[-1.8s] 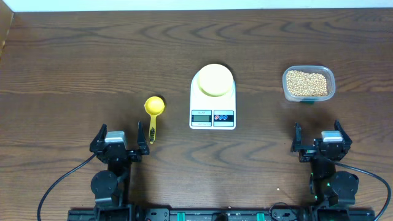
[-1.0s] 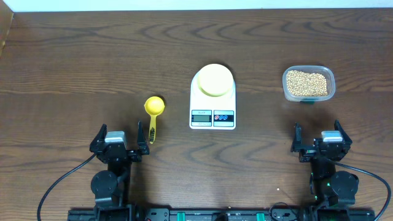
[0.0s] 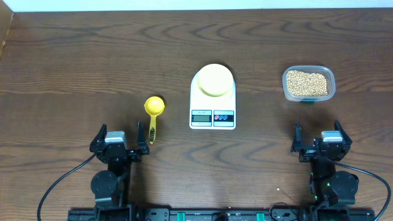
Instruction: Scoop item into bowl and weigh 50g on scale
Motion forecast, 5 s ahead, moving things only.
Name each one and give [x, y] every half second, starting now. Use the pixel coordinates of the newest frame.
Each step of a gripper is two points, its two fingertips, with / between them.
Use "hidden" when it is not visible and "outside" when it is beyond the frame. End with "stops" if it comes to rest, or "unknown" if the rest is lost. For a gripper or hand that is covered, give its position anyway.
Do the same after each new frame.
robot's left gripper: [107, 125]/[140, 124] [104, 118]/[138, 118] [107, 114]/[143, 118] [122, 98]/[153, 102] [117, 103]/[148, 100] [126, 101]/[154, 97] [127, 101]/[155, 95] [133, 102]/[161, 96] [129, 103]/[158, 96] [123, 107]/[152, 98] [123, 107]/[152, 99]

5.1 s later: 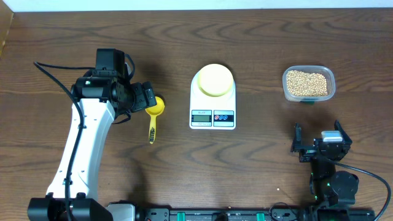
robot's left gripper: [123, 107]/[152, 98] [123, 107]/[152, 98] [127, 107]/[156, 99] [130, 118]/[158, 111] [131, 129]/[158, 122] [134, 127]/[157, 122] [141, 127]/[163, 126] [148, 126]/[167, 128] [153, 122]/[165, 123] [154, 125]/[166, 126] [158, 126]/[163, 126]

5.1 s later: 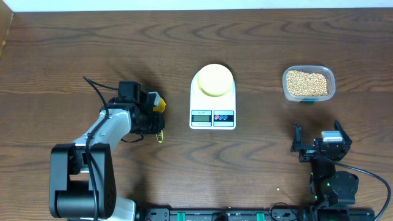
yellow measuring scoop: [158, 114] [159, 114] [156, 107] [154, 89] [162, 74] [170, 59] [176, 45] [178, 34] [184, 32] [191, 37] [198, 41]
robot's left gripper: [158, 126]/[163, 126] [162, 127]/[165, 127] [163, 122]/[164, 121] [169, 84]/[170, 83] [180, 68]/[180, 68] [187, 67]/[187, 66] [191, 59]/[191, 59] [202, 46]/[202, 46] [203, 42]/[203, 42] [216, 50]/[216, 49] [219, 54]/[220, 53]
robot's right gripper: [296, 123]/[332, 122] [296, 123]/[332, 122] [296, 123]/[332, 122] [296, 123]/[332, 122] [297, 120]/[334, 118] [292, 119]/[327, 109] [279, 77]/[307, 67] [247, 59]/[252, 53] [234, 60]/[232, 65] [220, 67]/[218, 69] [221, 64]/[220, 65]

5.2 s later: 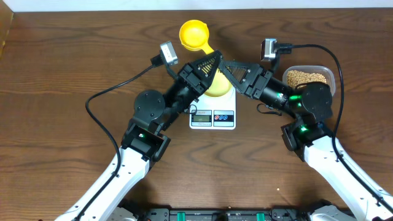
yellow measuring scoop: [201, 43] [201, 43] [201, 42] [207, 44] [212, 45] [210, 50] [205, 58] [196, 67] stops
robot's left gripper: [219, 53]/[219, 53] [219, 53]/[219, 53] [215, 54]/[221, 50] [203, 54]/[217, 52] [190, 58]/[208, 56] [177, 61]/[195, 59] [174, 64]/[197, 63] [170, 62]/[187, 60] [173, 62]/[185, 60] [177, 61]/[181, 61] [179, 62]/[180, 61]
robot's right gripper: [221, 64]/[220, 65] [221, 64]/[220, 65] [220, 65]/[220, 65] [226, 62]/[226, 62] [228, 66]/[228, 66] [228, 69]/[228, 69] [221, 77]/[221, 77] [216, 84]/[216, 84] [213, 87]/[213, 87] [213, 86]/[213, 86] [213, 86]/[215, 83]

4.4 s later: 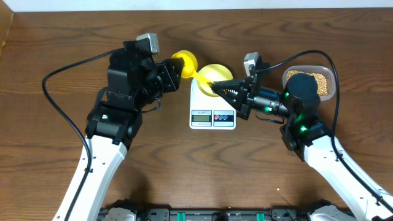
yellow measuring scoop: [193, 69] [194, 69] [196, 69] [196, 70] [196, 70] [196, 70] [198, 68] [206, 59] [225, 54] [264, 55] [303, 60]
robot's left gripper: [176, 62]/[182, 61] [178, 61]/[179, 61] [182, 63]/[183, 63] [184, 64]/[184, 64] [184, 64]/[184, 64] [184, 64]/[185, 64] [183, 65]/[186, 64] [177, 66]/[192, 62] [176, 68]/[193, 65] [180, 67]/[191, 68] [177, 72]/[187, 73]
robot's right gripper: [213, 87]/[213, 87] [213, 87]/[215, 84] [213, 83]/[216, 78] [214, 80]/[216, 77] [212, 83]/[213, 80] [212, 82]/[213, 81] [213, 81]/[213, 81] [217, 72]/[217, 72] [234, 59]/[234, 59] [268, 56]/[268, 56] [314, 68]/[314, 68]

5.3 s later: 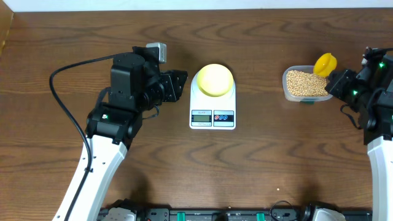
yellow measuring scoop: [327, 68] [331, 77] [333, 80] [332, 77] [328, 81] stops
robot's left gripper: [177, 73]/[186, 74] [179, 74]/[185, 74] [175, 82]/[176, 82] [192, 98]/[193, 99] [196, 113]/[197, 114] [213, 119]/[214, 119] [213, 121]/[214, 121] [217, 115]/[218, 115] stops
robot's right gripper: [333, 74]/[333, 74] [334, 89]/[334, 89] [331, 88]/[331, 88] [336, 82]/[336, 82] [331, 85]/[331, 85] stops

